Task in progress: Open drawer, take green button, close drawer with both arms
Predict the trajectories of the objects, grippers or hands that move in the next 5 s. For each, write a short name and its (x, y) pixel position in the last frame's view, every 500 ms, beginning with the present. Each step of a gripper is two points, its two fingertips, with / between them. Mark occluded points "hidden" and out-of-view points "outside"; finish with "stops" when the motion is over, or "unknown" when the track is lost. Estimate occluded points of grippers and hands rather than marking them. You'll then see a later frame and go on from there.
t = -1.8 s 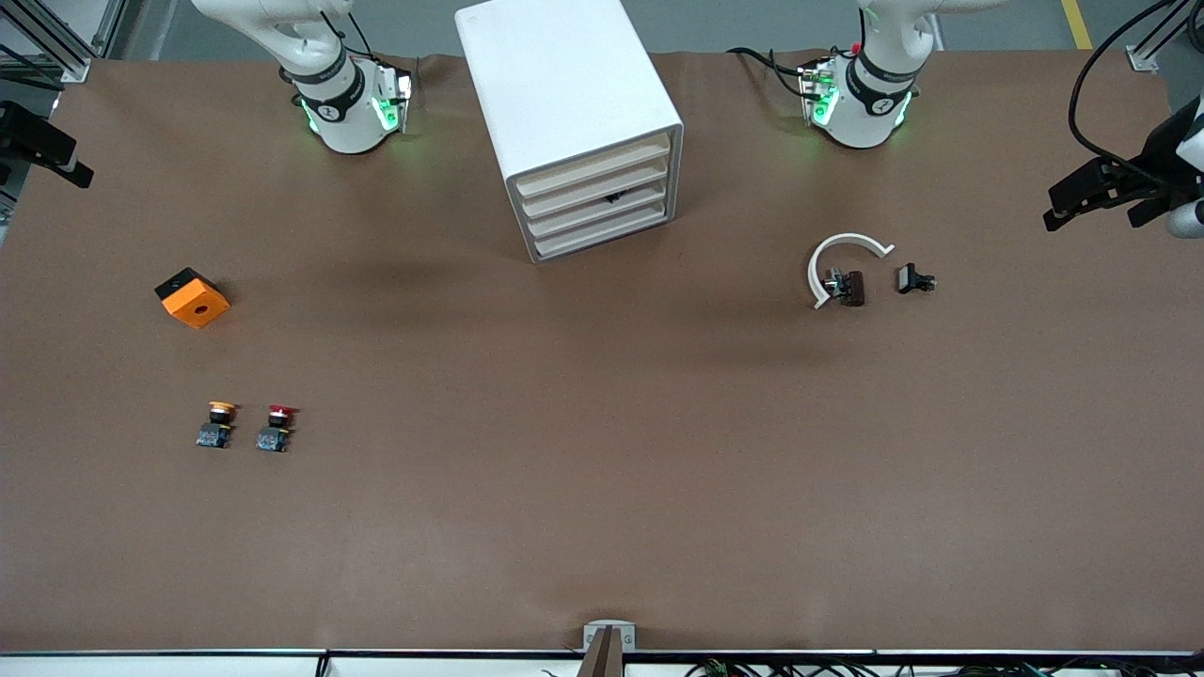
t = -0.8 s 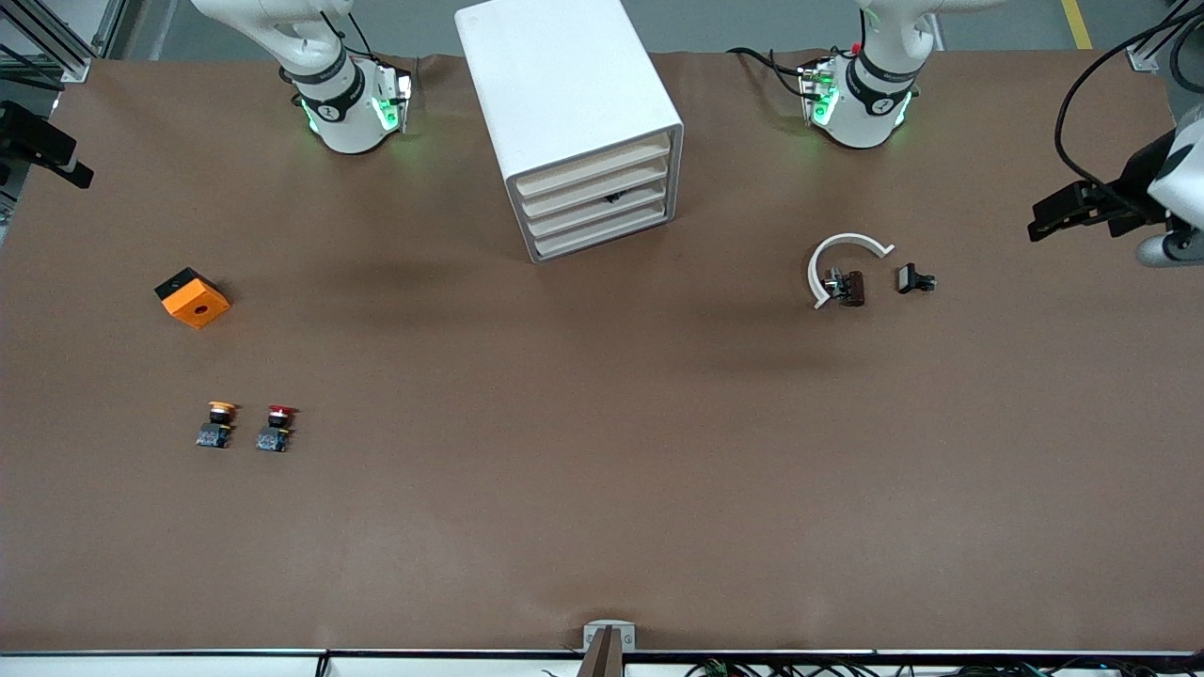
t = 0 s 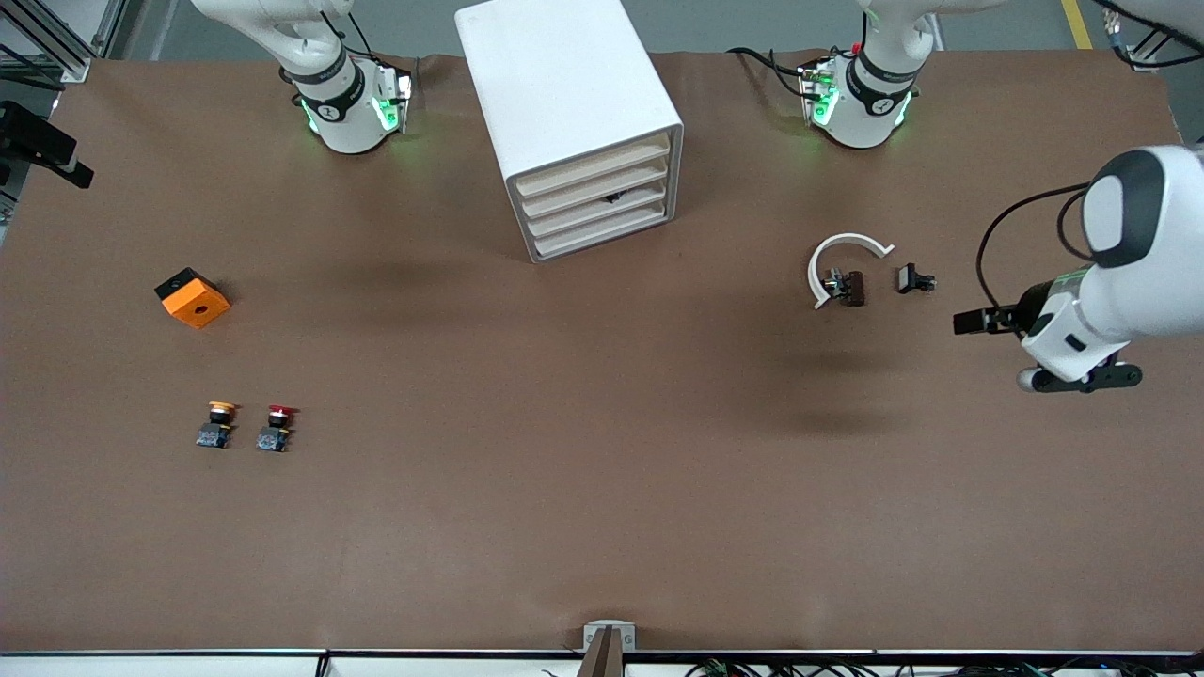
robot's left gripper: (957, 330)/(1017, 325) (881, 370)/(934, 353) (799, 368)/(835, 327) (762, 359)/(780, 309) (736, 316)/(743, 275) (698, 272)/(700, 248) (676, 252)/(676, 233) (664, 242)/(664, 227) (655, 229)/(655, 214) (656, 210)/(655, 197) (652, 195)/(651, 181)
robot's right gripper: (11, 179)/(89, 181) (9, 178)/(88, 180) (10, 177)/(88, 180) (16, 186)/(93, 190) (45, 222)/(119, 221) (88, 262)/(155, 261) (79, 267)/(146, 268) (72, 274)/(140, 275) (79, 270)/(145, 278) (96, 269)/(160, 282) (104, 269)/(169, 283)

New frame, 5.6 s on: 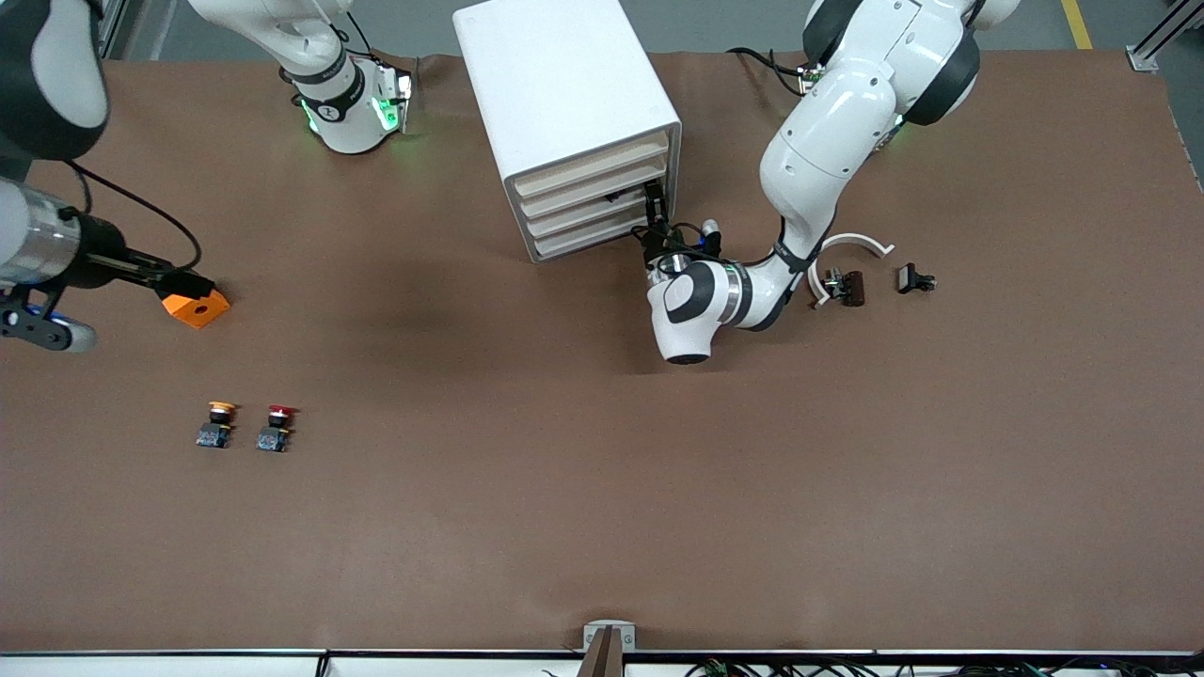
white drawer: (581, 171) (589, 190) (597, 208) (605, 231) (617, 257) (613, 248) stops
green push button: hidden hidden (643, 229) (650, 244) (660, 270) (654, 263) (651, 259) (649, 256) hidden hidden hidden
robot's left gripper: (648, 180)/(647, 174) (648, 180)/(648, 177) (653, 198)/(653, 195) (676, 243)/(676, 240) (685, 273)/(686, 268) (672, 262)/(672, 256) (665, 258)/(666, 247) (685, 299)/(689, 262) (722, 343)/(739, 297) (740, 388)/(773, 347) (743, 429)/(783, 395)
robot's right gripper: (144, 264)/(207, 288) (194, 259)/(253, 288) (212, 259)/(268, 292) (277, 259)/(325, 300) (399, 260)/(442, 303) (519, 255)/(559, 296) (562, 249)/(601, 287) (585, 247)/(627, 279) (606, 239)/(650, 267) (615, 250)/(659, 274) (620, 255)/(663, 279)

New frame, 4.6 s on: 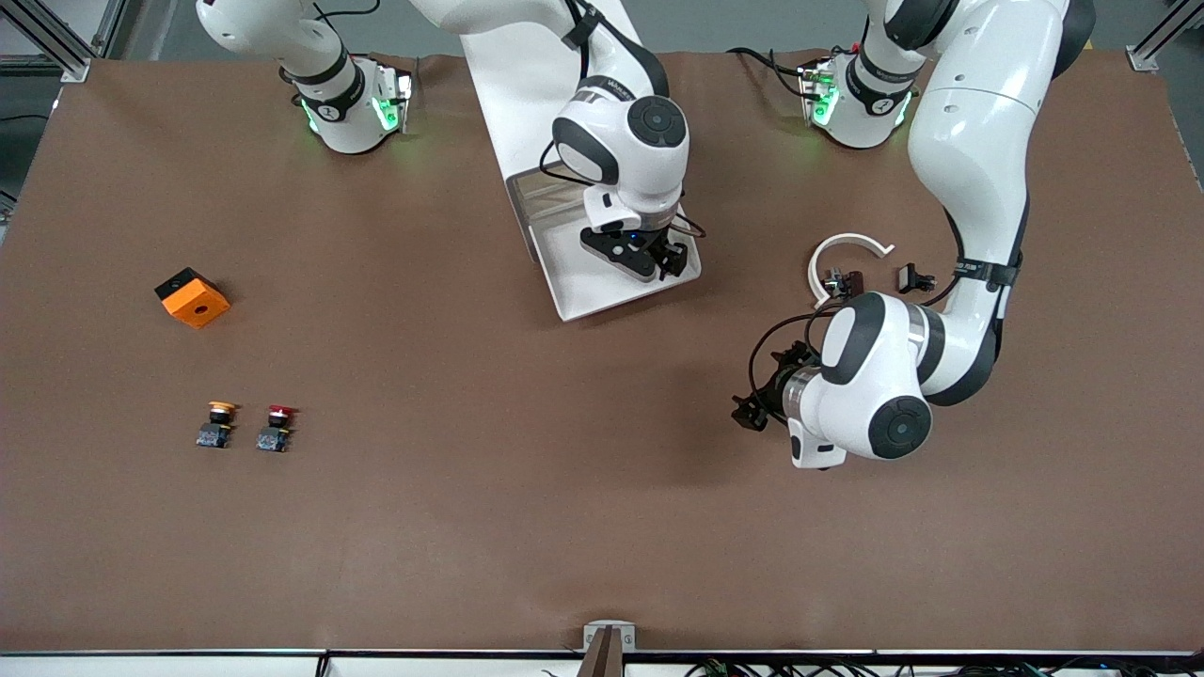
green push button: hidden hidden hidden hidden hidden (674, 261) (623, 300) (502, 357) (378, 404) (344, 422) (338, 431)
robot's left gripper: (738, 400)/(773, 359) (743, 430)/(784, 397) (738, 441)/(782, 411) (737, 443)/(782, 414) (742, 445)/(786, 417) (741, 446)/(786, 418) (737, 445)/(782, 417) (696, 425)/(744, 402) (648, 386)/(697, 370) (627, 344)/(675, 332) (609, 307)/(657, 296)
robot's right gripper: (617, 251)/(661, 275) (620, 256)/(663, 279) (624, 255)/(662, 275) (628, 259)/(660, 275) (639, 264)/(657, 273) (644, 267)/(664, 277) (596, 302)/(618, 313) (476, 367)/(500, 376) (354, 419)/(378, 425) (331, 431)/(354, 436) (324, 443)/(346, 448)

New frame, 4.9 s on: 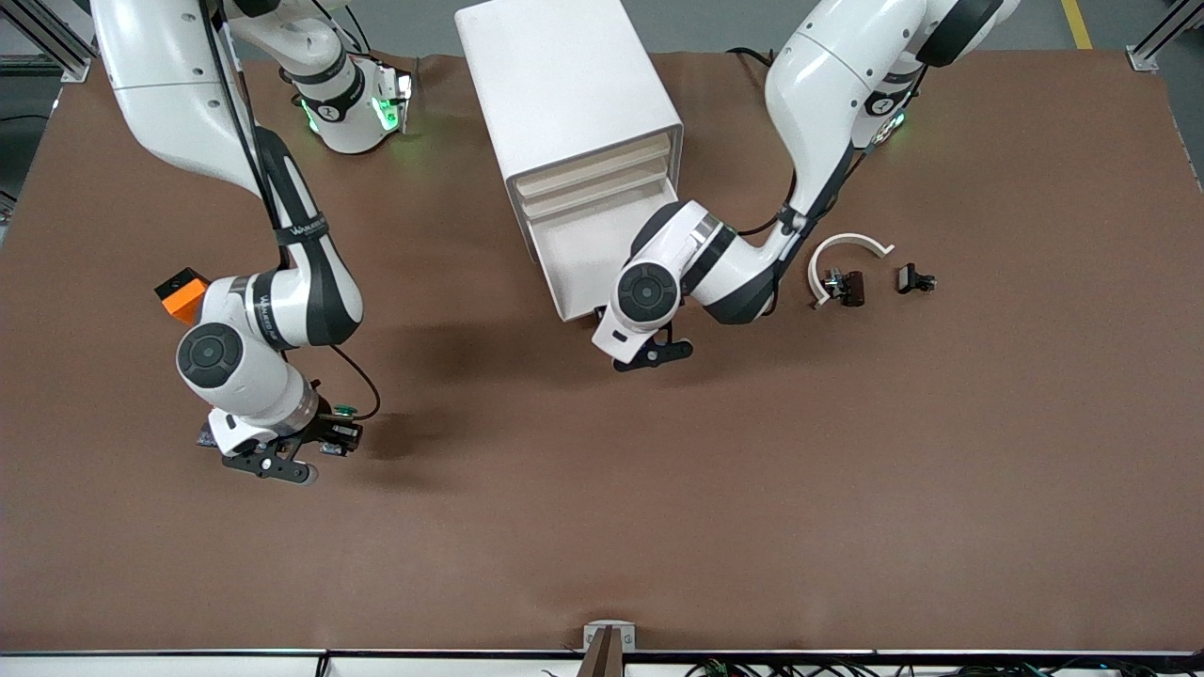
white drawer: (611, 244) (600, 216) (588, 188) (581, 171) stops
robot's left gripper: (612, 314)/(660, 303) (602, 280)/(649, 269) (586, 254)/(633, 242) (574, 239)/(620, 224) (575, 237)/(620, 221) (584, 249)/(629, 232) (579, 231)/(624, 216) (581, 230)/(627, 215) (619, 300)/(665, 278) (770, 372)/(817, 344) (888, 336)/(944, 322)
robot's right gripper: (327, 441)/(349, 446) (315, 444)/(336, 449) (319, 443)/(340, 448) (307, 442)/(328, 446) (316, 442)/(336, 446) (317, 442)/(342, 447) (301, 442)/(348, 452) (268, 430)/(320, 441) (171, 377)/(234, 385) (83, 333)/(153, 341) (73, 312)/(146, 320)

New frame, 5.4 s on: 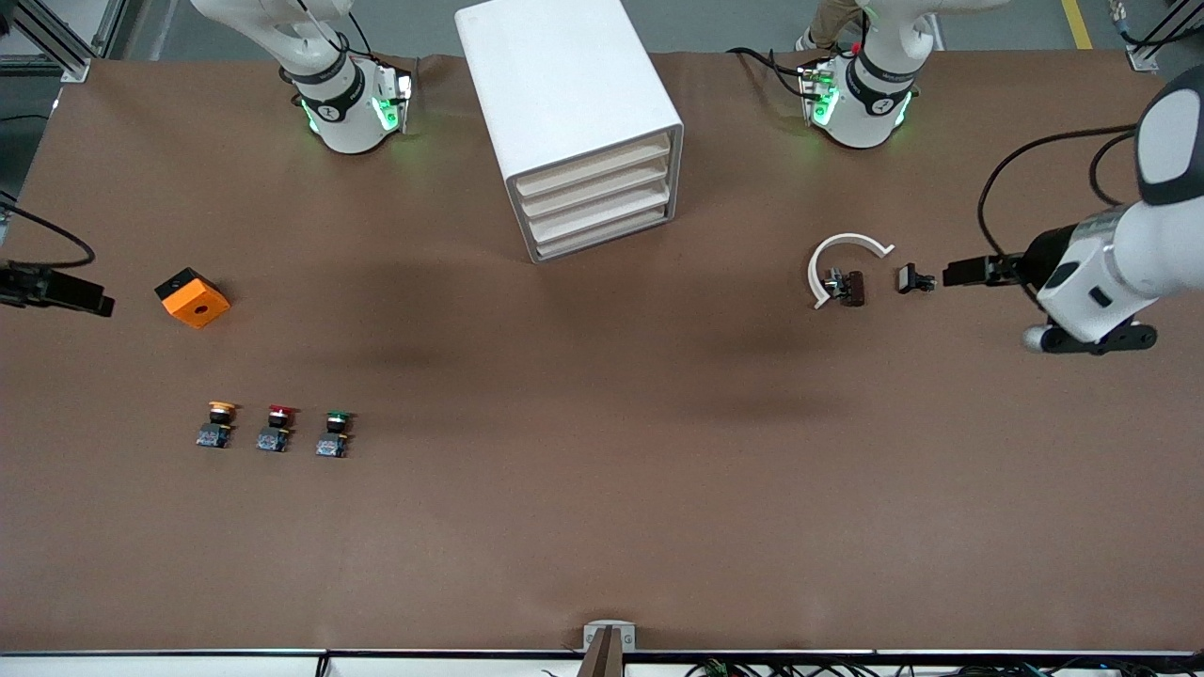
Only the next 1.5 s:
robot's left gripper: (945, 280)/(1008, 278) (995, 244)/(1064, 244) (1045, 236)/(1123, 236) (1048, 227)/(1129, 229)
robot's right gripper: (31, 299)/(110, 308) outside/(57, 255) outside/(73, 227) (5, 194)/(84, 196)

